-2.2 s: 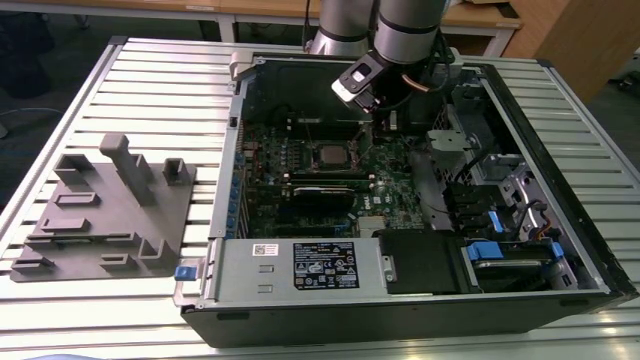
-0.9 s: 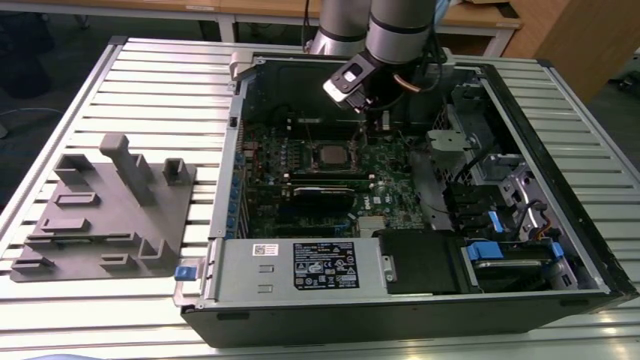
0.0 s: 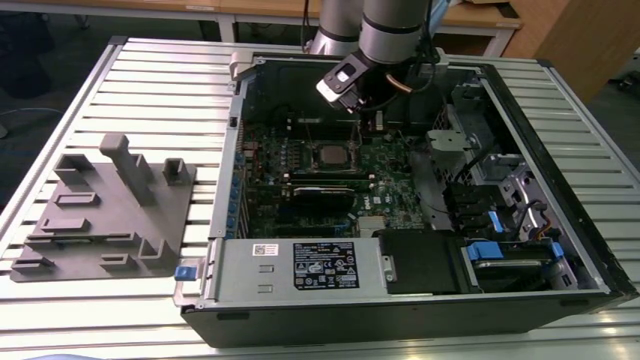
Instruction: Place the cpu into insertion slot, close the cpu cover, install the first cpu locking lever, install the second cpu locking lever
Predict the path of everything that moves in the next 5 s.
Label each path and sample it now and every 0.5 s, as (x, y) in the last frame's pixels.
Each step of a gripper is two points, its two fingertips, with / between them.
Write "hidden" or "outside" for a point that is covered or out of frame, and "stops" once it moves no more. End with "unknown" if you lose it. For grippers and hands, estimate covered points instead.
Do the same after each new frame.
metal CPU socket cover: (353, 134) (342, 141) (334, 151) stops
gripper: (365, 144)/(365, 144) (362, 144)/(362, 144) (360, 144)/(359, 144) (359, 144)/(359, 144) (358, 144)/(358, 144) (357, 144)/(357, 144) (357, 144)/(357, 144) (352, 144)/(352, 144) stops

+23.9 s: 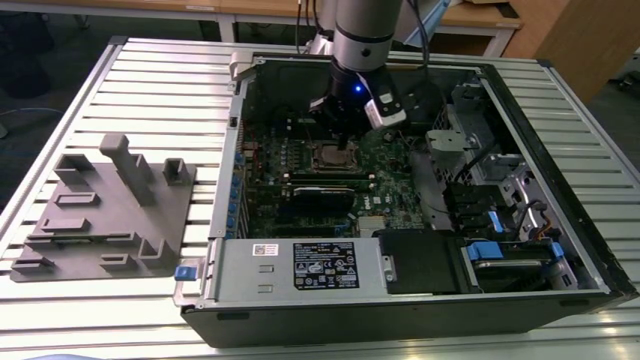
gripper: (342, 146)/(342, 146) (340, 147)/(340, 147) (338, 148)/(337, 148) (334, 149)/(334, 149) (329, 149)/(329, 149) (328, 150)/(327, 150) (329, 150)/(329, 150) (334, 150)/(334, 150) stops

